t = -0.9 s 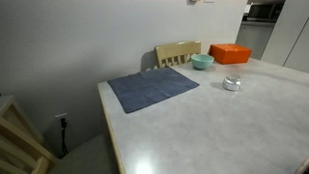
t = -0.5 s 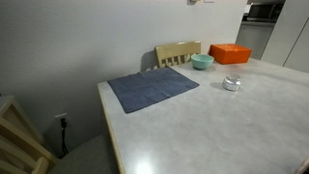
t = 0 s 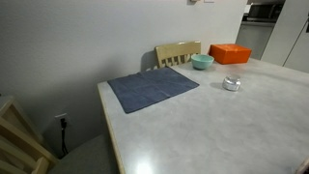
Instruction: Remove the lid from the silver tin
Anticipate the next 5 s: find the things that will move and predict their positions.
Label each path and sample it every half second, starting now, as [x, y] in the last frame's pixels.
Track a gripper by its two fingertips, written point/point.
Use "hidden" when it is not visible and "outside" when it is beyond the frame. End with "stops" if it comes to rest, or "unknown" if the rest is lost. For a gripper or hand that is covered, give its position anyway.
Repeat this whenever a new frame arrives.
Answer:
gripper: outside [302, 40]/[303, 40] [297, 51]/[301, 52] [285, 59]/[293, 62] [259, 64]/[262, 66] [254, 63]/[257, 67] [235, 63]/[233, 69] [237, 73]/[232, 80] [237, 76]/[232, 83] stops

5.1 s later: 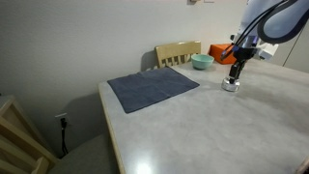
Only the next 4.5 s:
round shiny lid: [232, 79] [231, 78] [230, 78] [231, 81] [231, 84] [226, 92] [223, 95] [221, 95] stops
gripper: [236, 76]/[232, 82] [236, 76]/[232, 82] [234, 73]/[230, 78] [234, 68]/[230, 74] [236, 77]/[233, 84] [228, 89]/[226, 96] [224, 91]/[223, 99] [222, 91]/[222, 99] [220, 89]/[220, 100] [220, 80]/[218, 91]

